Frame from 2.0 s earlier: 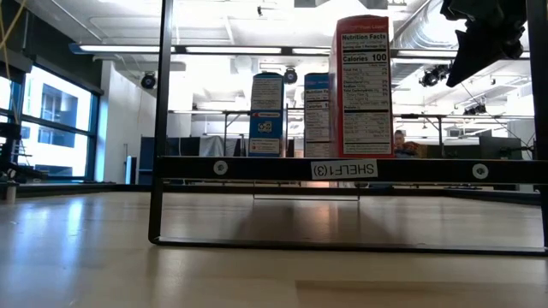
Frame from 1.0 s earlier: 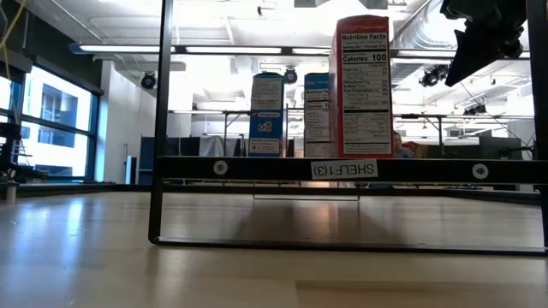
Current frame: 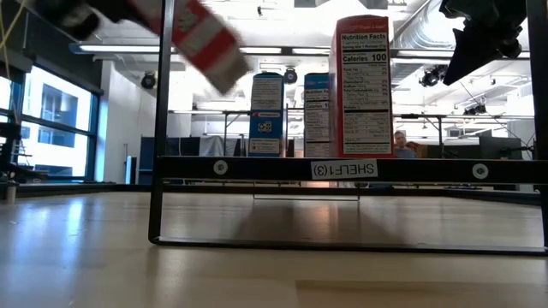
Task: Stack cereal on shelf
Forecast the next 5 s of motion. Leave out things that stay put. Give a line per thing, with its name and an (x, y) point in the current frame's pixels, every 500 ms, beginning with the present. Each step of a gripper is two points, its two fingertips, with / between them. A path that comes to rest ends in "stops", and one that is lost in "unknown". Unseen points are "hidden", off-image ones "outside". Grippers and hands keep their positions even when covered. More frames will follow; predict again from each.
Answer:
red Froot Loops cereal box: (187, 29) (228, 2) (234, 20) (240, 38) (246, 56) (258, 69) (271, 81) (274, 88) (274, 93) (293, 99) (293, 99)
robot's left gripper: (159, 36)/(181, 16) (208, 7)/outside outside outside/(206, 0) (254, 36)/(224, 46) (249, 38)/(215, 44) (278, 58)/(236, 69) (285, 57)/(244, 72) (278, 53)/(240, 67) (283, 38)/(249, 53) outside

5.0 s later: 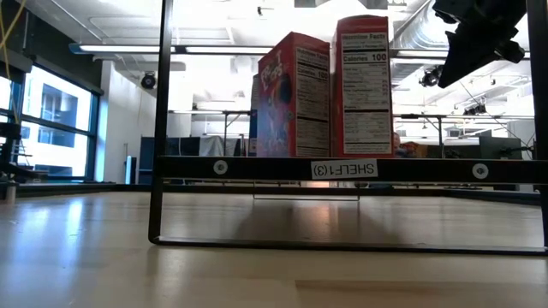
red Froot Loops cereal box: (293, 99) (293, 99) (285, 96) (272, 90) (264, 88) (261, 90) stops
robot's left gripper: outside (322, 24)/(322, 24) (316, 43)/(316, 43) (293, 41)/(293, 41) (286, 20)/(286, 20) outside outside outside (164, 14)/(164, 14) (138, 14)/(138, 14) (133, 14)/(133, 14)
robot's right gripper: (440, 85)/(440, 85) (441, 86)/(441, 86) (440, 86)/(440, 86) (440, 86)/(440, 86) (441, 86)/(441, 86) (441, 86)/(441, 86) (442, 87)/(442, 87) (436, 83)/(436, 83) (436, 82)/(436, 82) (430, 75)/(430, 75) (424, 40)/(424, 40)

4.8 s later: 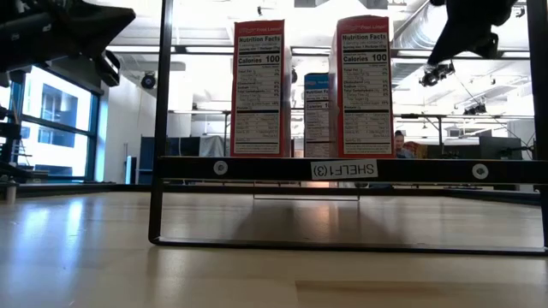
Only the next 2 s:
robot's left gripper: (133, 14)/(133, 14) (134, 17)/(134, 17) (134, 18)/(134, 18) (136, 34)/(136, 34) (136, 83)/(136, 83)
robot's right gripper: (430, 66)/(430, 66) (421, 30)/(421, 30) (446, 46)/(446, 46) (446, 63)/(446, 63) (438, 69)/(438, 69)

